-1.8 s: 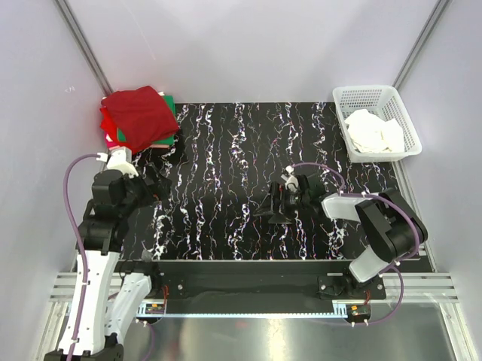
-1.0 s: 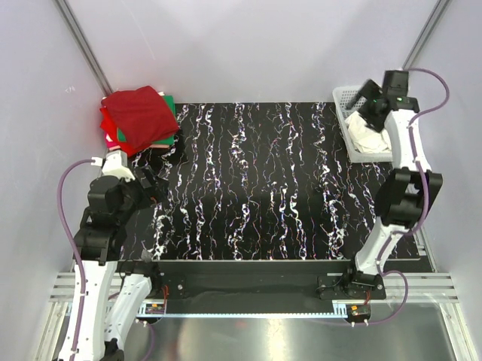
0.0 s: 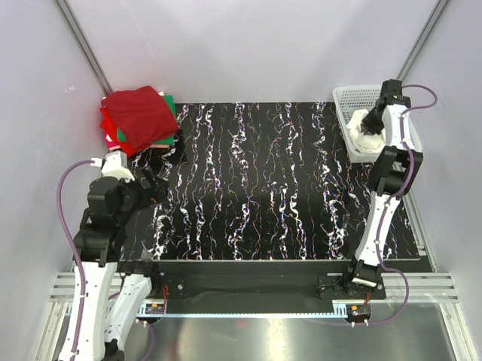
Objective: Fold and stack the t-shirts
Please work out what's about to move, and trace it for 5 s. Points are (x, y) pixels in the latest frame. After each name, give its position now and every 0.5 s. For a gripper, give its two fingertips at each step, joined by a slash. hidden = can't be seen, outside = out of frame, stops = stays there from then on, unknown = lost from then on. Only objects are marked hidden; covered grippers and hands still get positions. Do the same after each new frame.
white t-shirt with robot arm print: (373, 133) (333, 101) (273, 134) (235, 192) (235, 193) (235, 193) (235, 193) (235, 193) (236, 193) (236, 193) (242, 201)
robot's left gripper: (141, 188)/(167, 181) (141, 188)/(167, 181) (142, 189)/(168, 181) (152, 190)/(177, 183) (161, 200)/(187, 195) (145, 195)/(173, 189) stops
robot's right gripper: (364, 132)/(365, 134) (357, 101)/(357, 101) (337, 68)/(353, 81) (323, 156)/(338, 175) (252, 195)/(272, 197) (246, 198)/(257, 196) (248, 199)/(254, 197) (252, 198)/(255, 198) (254, 194)/(257, 193) (265, 182)/(265, 182) (345, 160)/(345, 160)

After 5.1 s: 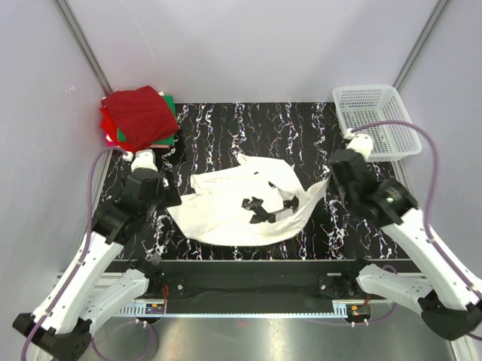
white t-shirt with robot arm print: (245, 205) (247, 206) (249, 206) (262, 210) (265, 211) (264, 212) (264, 212) (264, 212) (264, 212) (254, 206) (240, 191)
robot's left gripper: (150, 195)/(177, 191) (169, 197)/(193, 193) (196, 220)/(215, 215) (252, 264)/(271, 262) (217, 184)/(238, 177) (213, 171)/(229, 168) (224, 168)/(238, 164) (229, 169)/(239, 165) (235, 165)/(235, 165) (216, 142)/(216, 142) (129, 130)/(129, 130)
robot's right gripper: (334, 178)/(334, 178) (327, 203)/(327, 203) (322, 194)/(322, 194) (332, 156)/(332, 156) (322, 160)/(322, 160) (309, 172)/(309, 172) (308, 175)/(308, 175) (307, 177)/(307, 177) (307, 178)/(307, 178) (310, 166)/(310, 166) (358, 135)/(358, 135)

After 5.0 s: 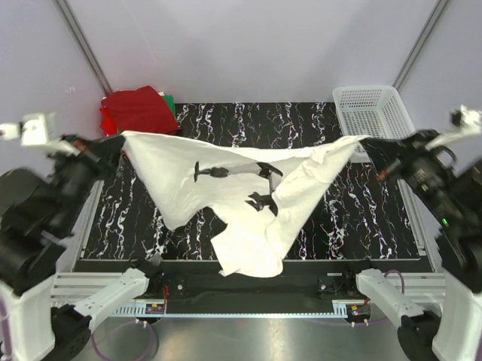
white t-shirt with robot arm print: (239, 190) (260, 225) (255, 224) (257, 203) (258, 198) (258, 198) (259, 187) (260, 178) stops
robot's left gripper: (123, 133)/(123, 133) (28, 193)/(28, 193) (104, 122)/(104, 122) (144, 139)/(164, 135) (151, 161)/(172, 155) (177, 207)/(195, 201) (185, 190)/(199, 186) (178, 179)/(191, 175) (161, 199)/(178, 191) (161, 232)/(177, 221) (159, 228)/(172, 217)
robot's right gripper: (364, 136)/(364, 136) (460, 178)/(460, 178) (378, 76)/(378, 76) (297, 108)/(319, 107) (299, 124)/(322, 128) (293, 169)/(313, 176) (284, 155)/(303, 162) (291, 141)/(310, 150) (284, 151)/(305, 159) (291, 186)/(312, 195) (291, 191)/(312, 200)

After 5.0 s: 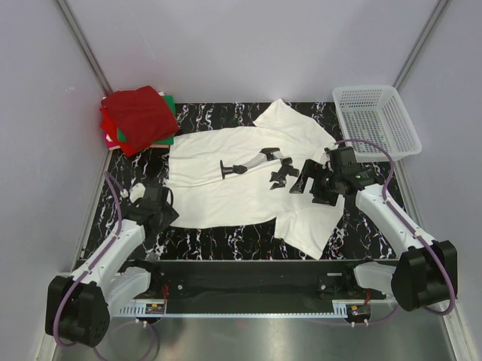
robot's left gripper: (159, 228)/(172, 217) (165, 222)/(170, 218) (168, 219)/(168, 219) (168, 220)/(168, 220) (169, 220)/(169, 220) (169, 219)/(169, 219) (169, 219)/(169, 219) (169, 219)/(169, 219) (169, 219)/(169, 219) (169, 218)/(169, 218) (171, 228)/(171, 228)
robot's right gripper: (291, 191)/(312, 200) (291, 193)/(312, 201) (292, 204)/(313, 213) (293, 238)/(316, 248) (303, 244)/(327, 255) (311, 247)/(317, 250) (303, 247)/(320, 257) (306, 248)/(322, 257) (314, 248)/(315, 248) (316, 240)/(316, 240) (327, 237)/(327, 237)

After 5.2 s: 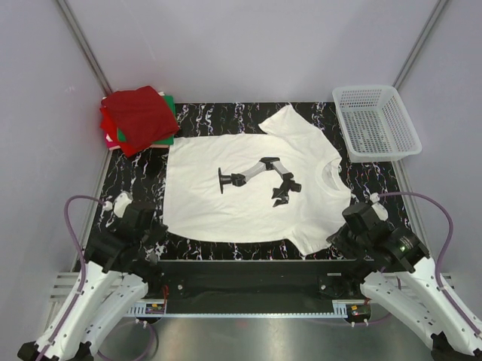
white t-shirt with robot arm print: (260, 185) (258, 182) (257, 178) (257, 174) stops
robot's left gripper: (165, 227)/(165, 227) (163, 223)/(163, 223) (159, 210)/(159, 210) (161, 197)/(161, 197) (164, 194)/(164, 194) (165, 193)/(165, 193) (157, 190)/(164, 187) (164, 207)/(172, 202) (180, 217)/(186, 214) stops
robot's right gripper: (329, 240)/(329, 240) (321, 224)/(321, 224) (309, 184)/(309, 184) (311, 169)/(311, 169) (312, 167)/(312, 167) (313, 167)/(313, 167) (312, 160)/(312, 160) (300, 157)/(320, 165) (296, 174)/(312, 182) (295, 178)/(301, 181) (296, 175)/(296, 176)

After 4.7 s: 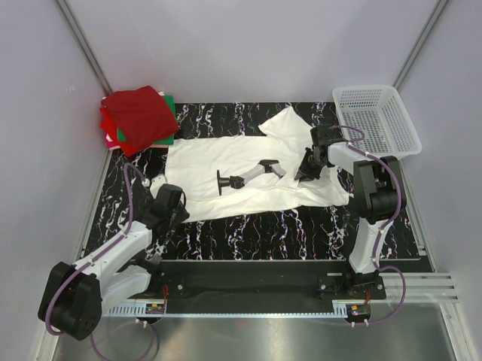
white t-shirt with robot arm print: (257, 172) (257, 172) (257, 172) (257, 172) (257, 172) (257, 172) (256, 172) (256, 171) (255, 176) (255, 186) (254, 203)
robot's left gripper: (180, 214)/(185, 211) (180, 214)/(185, 211) (180, 214)/(185, 211) (176, 218)/(186, 212) (172, 221)/(184, 213) (169, 224)/(184, 213) (166, 229)/(179, 217) (169, 223)/(169, 222) (164, 221)/(164, 221) (160, 224)/(160, 224) (151, 232)/(152, 232)
robot's right gripper: (296, 179)/(298, 180) (293, 171)/(293, 171) (266, 153)/(281, 161) (305, 167)/(325, 179) (337, 195)/(349, 208) (342, 195)/(346, 200) (342, 196)/(342, 196) (341, 196)/(341, 196) (345, 195)/(345, 195) (348, 207)/(348, 207) (350, 220)/(351, 221)

